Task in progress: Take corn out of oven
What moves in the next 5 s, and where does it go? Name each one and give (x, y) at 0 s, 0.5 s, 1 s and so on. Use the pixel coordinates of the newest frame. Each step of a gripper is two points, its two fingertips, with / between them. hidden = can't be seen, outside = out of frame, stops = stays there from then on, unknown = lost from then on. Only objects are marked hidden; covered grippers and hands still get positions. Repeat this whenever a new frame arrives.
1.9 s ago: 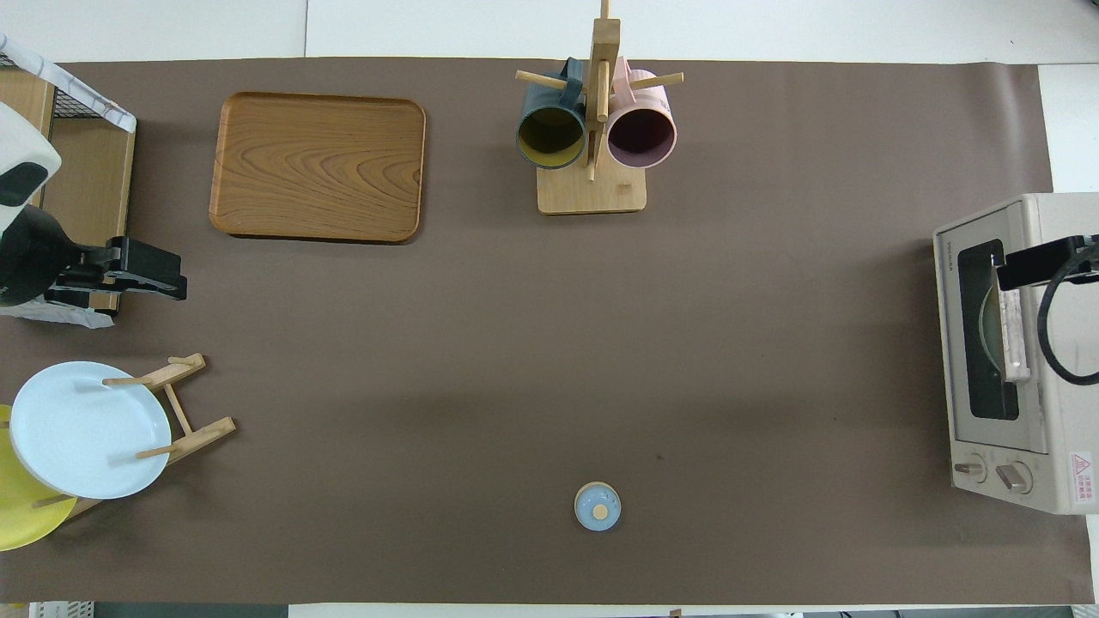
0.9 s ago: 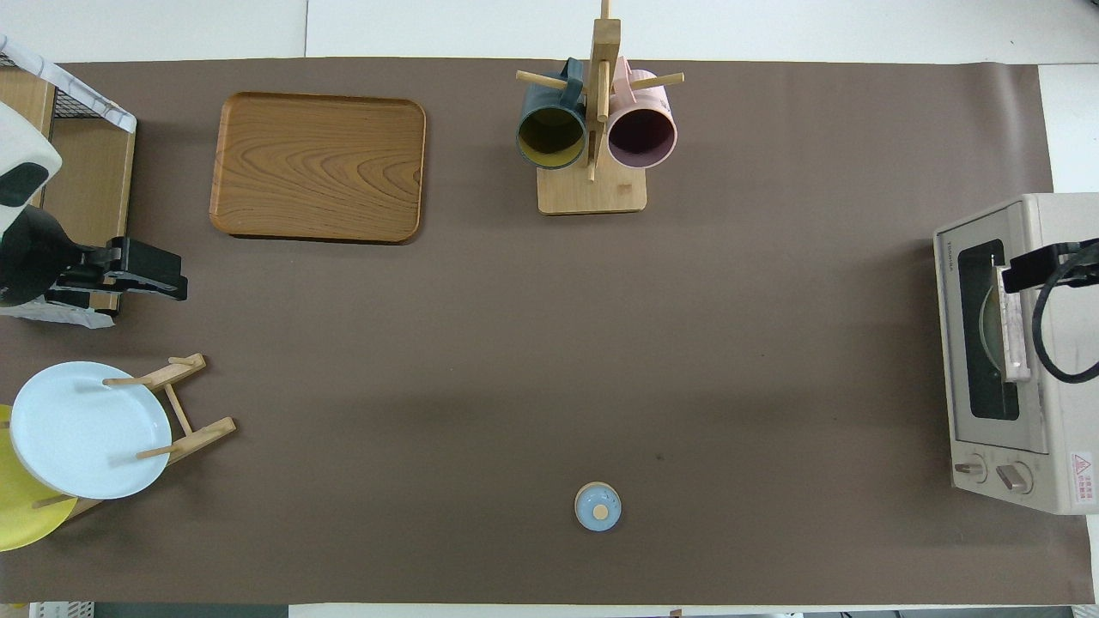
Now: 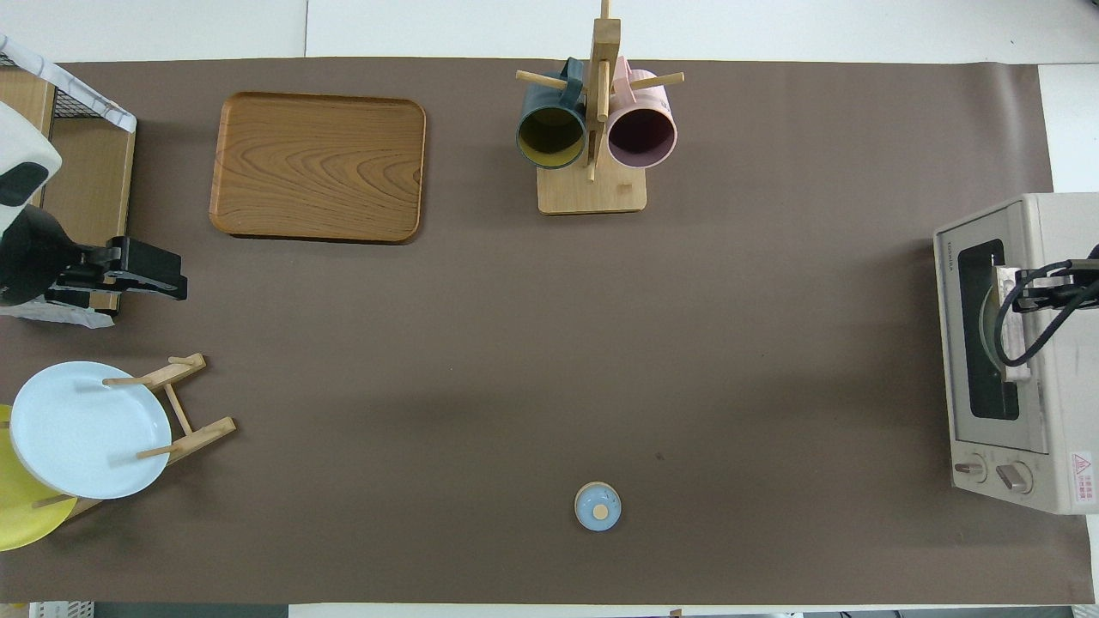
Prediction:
oven door with glass window: (991, 326) (991, 326) (991, 326) (981, 326) (947, 329) (909, 333) (896, 336) stops
robot's right gripper: (1021, 302)/(1020, 302) (1023, 310)/(1022, 310) (1020, 322)/(1020, 322) (993, 321)/(993, 321) (907, 317)/(906, 317) (848, 312)/(848, 312) (820, 311)/(819, 311) (781, 292)/(781, 292) (817, 283)/(816, 283) (907, 296)/(870, 299) (925, 330)/(900, 331)

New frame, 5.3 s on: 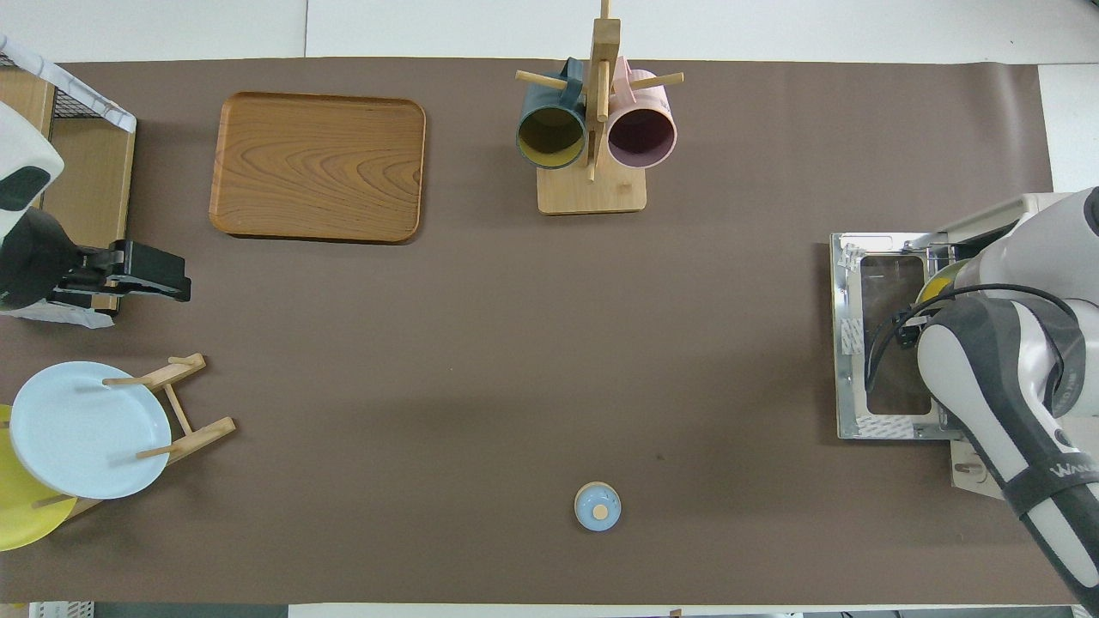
pale green plate: (979, 324) (975, 322) (965, 316) hidden (698, 345) (627, 356) (608, 359) stops
yellow corn cob: (972, 321) (971, 321) (958, 316) hidden (720, 338) (643, 353) (620, 356) stops
robot's left gripper: (174, 286)/(79, 294) (174, 286)/(79, 294) (172, 284)/(77, 293) (171, 283)/(76, 292) (170, 283)/(74, 292) (169, 283)/(74, 292) (169, 283)/(74, 293) (201, 281)/(108, 304) (362, 306)/(284, 344) (410, 306)/(339, 352) (563, 335)/(513, 392)
robot's right gripper: (928, 337)/(903, 339) (920, 341)/(914, 341) (884, 325)/(882, 325) (765, 333)/(763, 334) (625, 362)/(623, 362) (563, 364)/(561, 364) (554, 347)/(534, 346) (679, 318)/(659, 319) (769, 342)/(769, 342) (819, 338)/(818, 338) (826, 336)/(825, 336)

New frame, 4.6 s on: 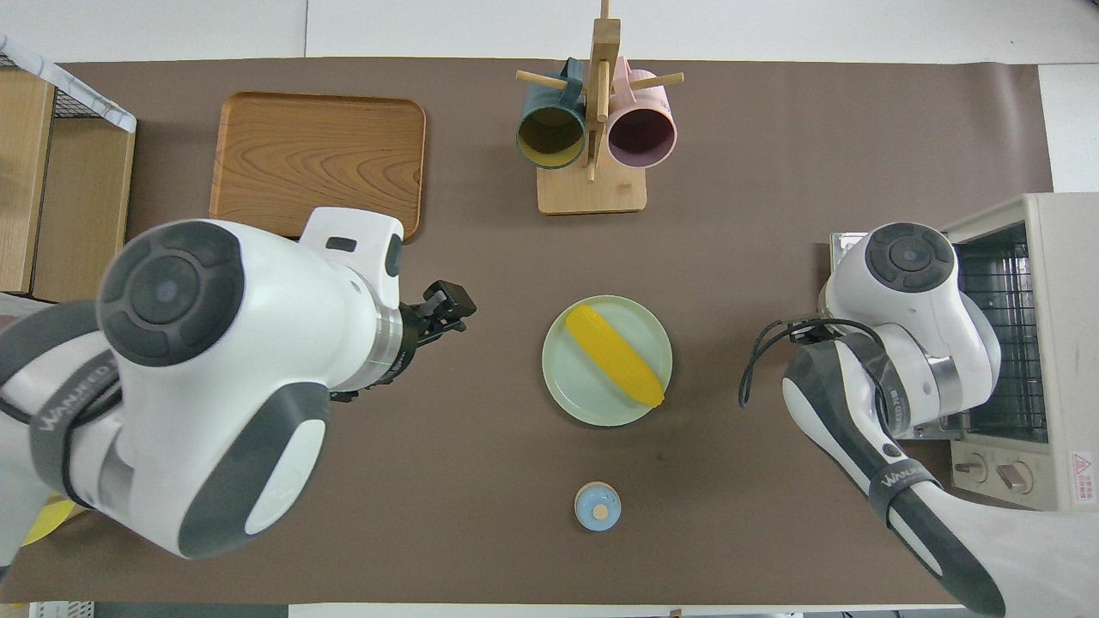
oven door with glass window: (893, 336) (893, 336) (895, 335) (929, 330) (987, 326) stops
yellow corn cob: (615, 355) (615, 355) (615, 355) (615, 355) (615, 355) (620, 351) (553, 317) (426, 267) (342, 223) (329, 186) (328, 163)
robot's left gripper: (443, 314)/(374, 363) (582, 336)/(537, 393) (620, 309)/(590, 367) (611, 289)/(585, 346) (616, 305)/(588, 357) (612, 319)/(595, 348) (558, 286)/(535, 314) (390, 221)/(355, 234) (340, 192)/(307, 198) (345, 149)/(314, 154) (340, 137)/(309, 142)
robot's right gripper: (824, 337)/(824, 337) (826, 335)/(825, 336) (833, 333)/(832, 334) (922, 325)/(921, 325) (1023, 325)/(1022, 325) (1028, 315)/(1027, 316) (1079, 297)/(1044, 306) (1080, 277)/(990, 304) (1075, 281)/(983, 304) outside/(1008, 304) outside/(1017, 283)

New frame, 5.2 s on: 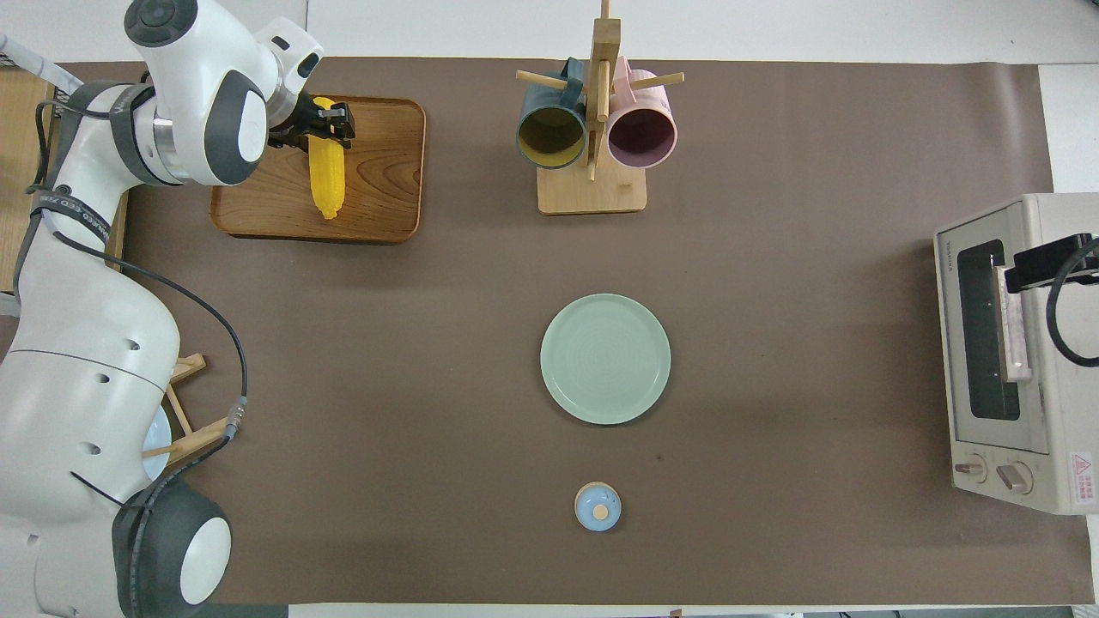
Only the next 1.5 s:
robot's left gripper: (341, 138)/(307, 143) (332, 133)/(268, 140) (261, 178)/(181, 186) (185, 281)/(90, 293)

